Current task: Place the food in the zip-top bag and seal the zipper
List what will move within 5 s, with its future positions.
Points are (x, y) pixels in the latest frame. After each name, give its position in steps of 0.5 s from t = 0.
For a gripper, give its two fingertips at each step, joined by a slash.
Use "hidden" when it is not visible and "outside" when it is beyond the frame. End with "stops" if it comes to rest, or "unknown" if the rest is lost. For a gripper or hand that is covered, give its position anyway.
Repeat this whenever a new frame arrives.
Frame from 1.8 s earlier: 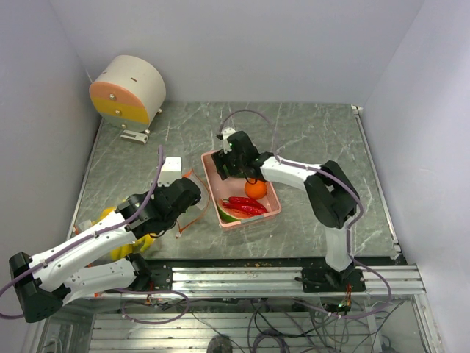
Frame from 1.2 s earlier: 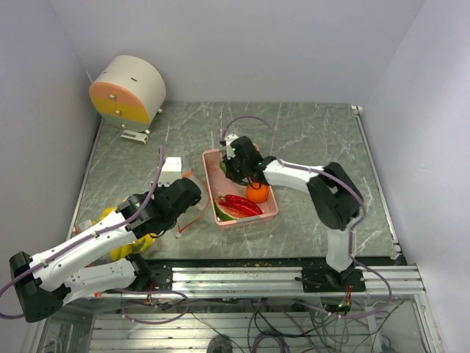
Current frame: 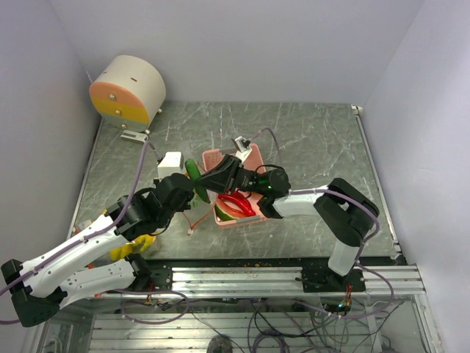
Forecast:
green cucumber: (197, 181) (194, 182) (189, 193) (186, 201) (185, 201) (182, 202) (180, 203) (179, 204) (179, 204) (180, 205) hidden
orange fruit: (254, 184) (253, 181) (252, 181) (252, 182) (254, 189) (256, 193) (256, 189) (251, 185) (248, 178) (219, 181) (191, 198)
robot's left gripper: (183, 191)/(184, 191) (182, 190)/(183, 190) (183, 190)/(184, 190) (182, 190)/(182, 190) (180, 190)/(181, 190) (176, 191)/(177, 191) stops
robot's right gripper: (195, 181)/(194, 180) (195, 179)/(196, 177) (191, 189)/(203, 178) (215, 163)/(238, 156) (231, 178)/(254, 175) (236, 188)/(259, 184) (241, 187)/(265, 182) (240, 189)/(262, 184) (243, 184)/(259, 181) (201, 187)/(211, 174) (183, 193)/(199, 178)

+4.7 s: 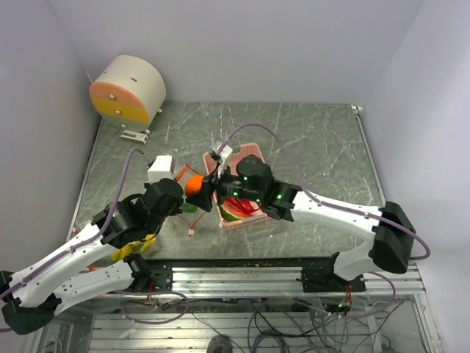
orange fruit: (195, 186) (187, 208) (180, 211) (177, 214) stops
red chili pepper: (236, 198) (236, 198) (235, 195) (234, 194) (233, 187) (235, 169) (212, 179) (191, 179) (189, 184) (188, 212) (188, 214)
red chili pepper: (237, 204) (237, 204) (235, 201) (235, 200) (235, 195) (236, 178) (214, 188) (194, 192) (186, 195) (193, 208) (193, 205)
robot's right gripper: (188, 197)/(198, 184) (187, 188)/(206, 172) (225, 174)/(249, 166) (230, 198)/(246, 192) (236, 197)/(238, 196) (240, 170)/(245, 169) (211, 187)/(214, 184) (191, 189)/(194, 187) (180, 185)/(188, 183) (183, 189)/(202, 182) (226, 178)/(245, 174)

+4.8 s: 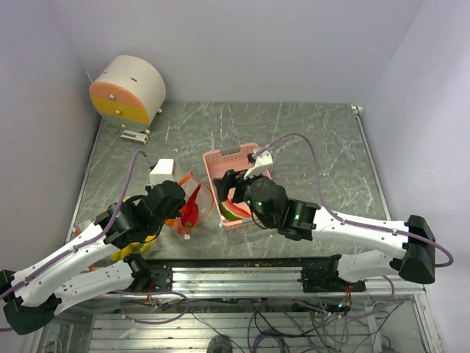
red chili pepper: (188, 214) (188, 214) (187, 214) (187, 214) (188, 214) (191, 215) (192, 215) (192, 215) (193, 213) (196, 209) (186, 203)
red chili pepper: (193, 205) (193, 205) (192, 205) (192, 205) (194, 205) (196, 204) (197, 204) (197, 206) (199, 204) (201, 198) (191, 194)
watermelon slice: (234, 210) (234, 210) (234, 210) (241, 204) (225, 187) (207, 204) (203, 213) (198, 208) (194, 206) (193, 201) hidden
clear zip-top bag with orange zipper: (186, 205) (186, 205) (186, 205) (186, 205) (186, 205) (189, 205) (190, 206) (191, 207) (191, 204) (191, 198) (188, 189)
robot's left gripper: (175, 198)/(176, 198) (175, 198)/(176, 198) (174, 198)/(174, 198) (173, 198)/(174, 198) (177, 197)/(178, 197) (181, 196)/(182, 196) (182, 195)/(183, 195) (183, 196)/(183, 196) (183, 196)/(184, 196) (184, 194)/(184, 194) (177, 176)/(179, 176)
robot's right gripper: (216, 178)/(236, 174) (225, 206)/(240, 198) (227, 216)/(238, 209) (238, 200)/(238, 200) (222, 186)/(222, 186) (202, 204)/(202, 204) (204, 209)/(204, 208) (179, 183)/(192, 177) (210, 195)/(223, 189) (215, 198)/(215, 198) (202, 173)/(202, 173)

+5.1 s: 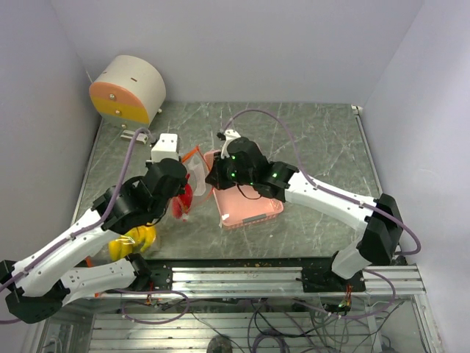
green cucumber: hidden hidden (198, 183) (197, 182) (197, 181) (197, 181) (201, 192) (208, 212) (210, 223) stops
orange fruit: hidden (194, 198) (203, 196) (202, 194) (199, 194) (197, 195) (196, 207) (196, 226) (192, 234) stops
red chili pepper: (181, 201) (190, 192) (189, 184) (188, 182) (188, 181) (188, 181) (190, 194) (193, 217) (192, 228) stops
red chili pepper: (187, 193) (194, 191) (194, 185) (193, 185) (192, 184) (191, 183) (193, 192) (196, 208) (195, 216) stops
watermelon slice: hidden (191, 196) (192, 188) (191, 186) (190, 186) (188, 186) (190, 196) (194, 213) (193, 222) stops
clear zip-top bag with orange zipper: (187, 185) (190, 183) (191, 177) (190, 175) (190, 174) (190, 174) (193, 183) (198, 200) (200, 209) (199, 211) (199, 213)
robot's left gripper: (171, 171)/(181, 172) (161, 179)/(189, 186) (170, 188)/(192, 195) (184, 199)/(203, 204) (184, 199)/(203, 202) (189, 186)/(192, 186) (179, 182)/(179, 182) (184, 200)/(184, 200) (186, 211)/(186, 212) stops
robot's right gripper: (207, 179)/(207, 179) (199, 161)/(199, 161) (197, 151)/(197, 151) (195, 151)/(195, 151) (193, 147)/(193, 147) (193, 153)/(193, 153) (207, 153)/(215, 153) (212, 189)/(215, 167) (219, 209)/(211, 176) (205, 213)/(192, 182) (191, 208)/(181, 180)

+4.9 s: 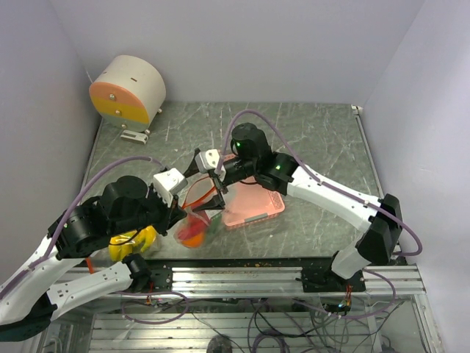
green cucumber: (210, 225) (210, 223) (215, 210) (215, 217) (214, 217) (213, 216) (215, 218) stops
orange fruit: (192, 235) (188, 232) (189, 209) (185, 218) (183, 218) (182, 215) (182, 224) (181, 229) stops
red chili pepper: (192, 229) (192, 225) (197, 203) (194, 211) (193, 211) (192, 209) (193, 216) (193, 220) stops
red chili pepper: (197, 216) (196, 214) (205, 197) (204, 204) (204, 205) (203, 203) (202, 206) (201, 208) stops
watermelon slice: (193, 223) (193, 218) (199, 197) (197, 203) (196, 203) (195, 201) (193, 209) (191, 214) stops
clear zip-top bag with orange zipper: (199, 213) (200, 214) (208, 197) (208, 203) (207, 203) (206, 202) (204, 205) (203, 208) (202, 210) stops
robot's left gripper: (187, 212)/(187, 212) (183, 207)/(184, 208) (143, 185)/(167, 207) (159, 179)/(182, 200) (167, 176)/(185, 193) (185, 183)/(186, 184) (184, 189)/(185, 190) (192, 196)/(192, 196) stops
robot's right gripper: (192, 209)/(181, 180) (188, 202)/(188, 202) (202, 176)/(202, 176) (204, 181)/(204, 181) (204, 181)/(204, 181) (204, 181)/(204, 181) (208, 187)/(205, 173) (199, 198)/(192, 180) (190, 205)/(183, 189) (181, 194)/(179, 186) (180, 194)/(178, 189)

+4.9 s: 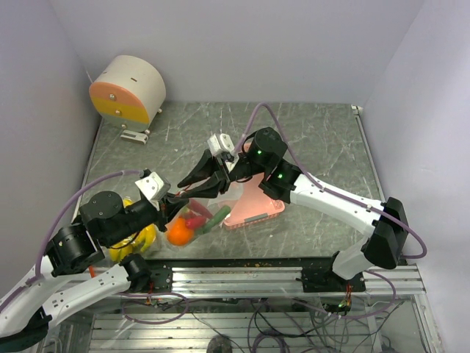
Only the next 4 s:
green cucumber: (214, 220) (211, 222) (202, 228) (191, 233) (183, 232) (178, 219) (180, 209) stops
orange fruit: (179, 232) (177, 233) (167, 234) (155, 235) (146, 234) (145, 226) (160, 219) (173, 220) (170, 229)
red chili pepper: (192, 223) (190, 224) (182, 225) (172, 226) (164, 225) (161, 214) (168, 205) (173, 205) (167, 212)
red chili pepper: (200, 210) (197, 211) (191, 215) (181, 221) (173, 221) (169, 210) (172, 201) (175, 201) (171, 205)
watermelon slice: (189, 216) (187, 217) (179, 220) (169, 221) (160, 220) (156, 212) hidden hidden (170, 209)
clear zip-top bag with orange zipper: (201, 211) (199, 213) (190, 216) (180, 219) (172, 218) (166, 208) (169, 198) (173, 197) (170, 200)
robot's left gripper: (189, 197)/(189, 198) (188, 198)/(189, 198) (177, 199)/(178, 200) (162, 196)/(163, 197) (146, 192)/(146, 192) (141, 188)/(142, 188) (157, 164)/(158, 164) (155, 166)/(186, 165) (146, 178)/(176, 178)
robot's right gripper: (180, 195)/(178, 188) (179, 191)/(179, 191) (188, 185)/(188, 185) (196, 184)/(196, 184) (212, 184)/(212, 184) (220, 188)/(220, 168) (222, 171)/(236, 155) (230, 173)/(248, 164) (239, 174)/(259, 168)

